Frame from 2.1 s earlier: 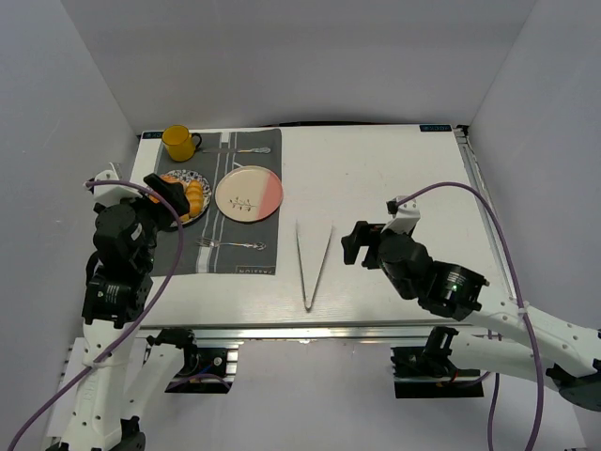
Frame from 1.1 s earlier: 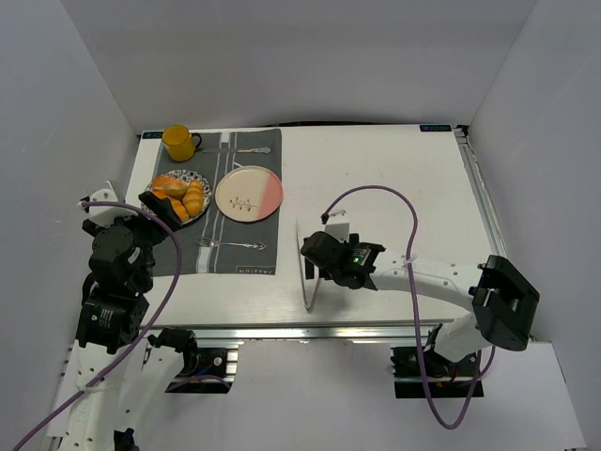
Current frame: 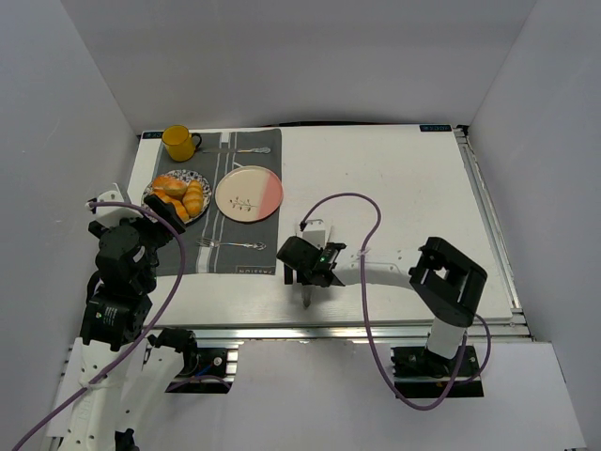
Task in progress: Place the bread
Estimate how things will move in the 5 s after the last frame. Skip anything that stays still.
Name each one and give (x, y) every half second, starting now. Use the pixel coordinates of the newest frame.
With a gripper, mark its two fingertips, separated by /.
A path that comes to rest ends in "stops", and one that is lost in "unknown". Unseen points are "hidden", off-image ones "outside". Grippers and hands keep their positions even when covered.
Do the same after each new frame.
metal tongs: (311, 263) (311, 263) (312, 262) (313, 244) (276, 219) (220, 201) (200, 191) (197, 189) (199, 191) (202, 194) (203, 196)
robot's left gripper: (133, 218)/(170, 201) (132, 218)/(168, 202) (131, 219)/(168, 202) (133, 220)/(169, 203) (129, 220)/(165, 202) (99, 207)/(135, 184) (109, 203)/(145, 181) (110, 205)/(146, 183) stops
robot's right gripper: (292, 275)/(321, 273) (292, 273)/(320, 274) (303, 273)/(320, 274) (311, 254)/(325, 253) (280, 230)/(293, 224) (214, 212)/(224, 202) (205, 197)/(214, 190) (203, 200)/(213, 193) (207, 206)/(218, 199) stops

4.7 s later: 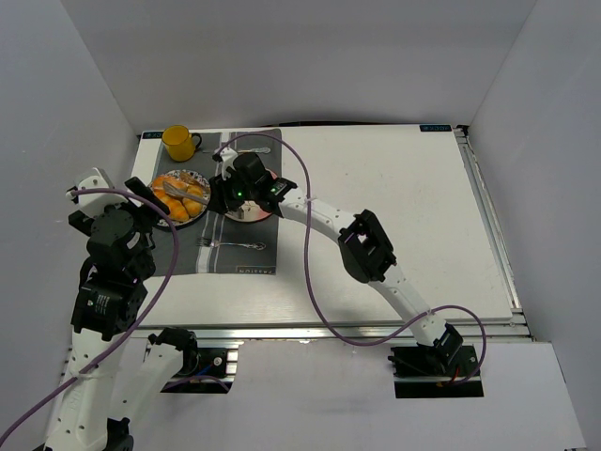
metal tongs: (202, 196) (203, 196) (204, 199) (205, 188) (245, 192) (267, 199) (270, 203) (272, 196) (311, 222) (323, 248) (306, 256)
round bread roll: (177, 188) (177, 187) (177, 188) (176, 173) (222, 173) (252, 183) (257, 187) stops
robot's left gripper: (110, 208)/(147, 186) (109, 208)/(146, 187) (108, 209)/(145, 187) (108, 209)/(145, 188) (108, 213)/(143, 191) (124, 210)/(160, 191) (124, 211)/(160, 192) (125, 211)/(161, 192) (128, 212)/(164, 194) stops
robot's right gripper: (208, 207)/(218, 200) (211, 206)/(216, 203) (214, 210)/(217, 208) (212, 197)/(215, 195) (255, 201)/(259, 199) (274, 208)/(278, 206) (271, 214)/(279, 211) (270, 211)/(281, 207) (313, 219)/(326, 219) (318, 260)/(331, 261) (294, 265)/(319, 266)

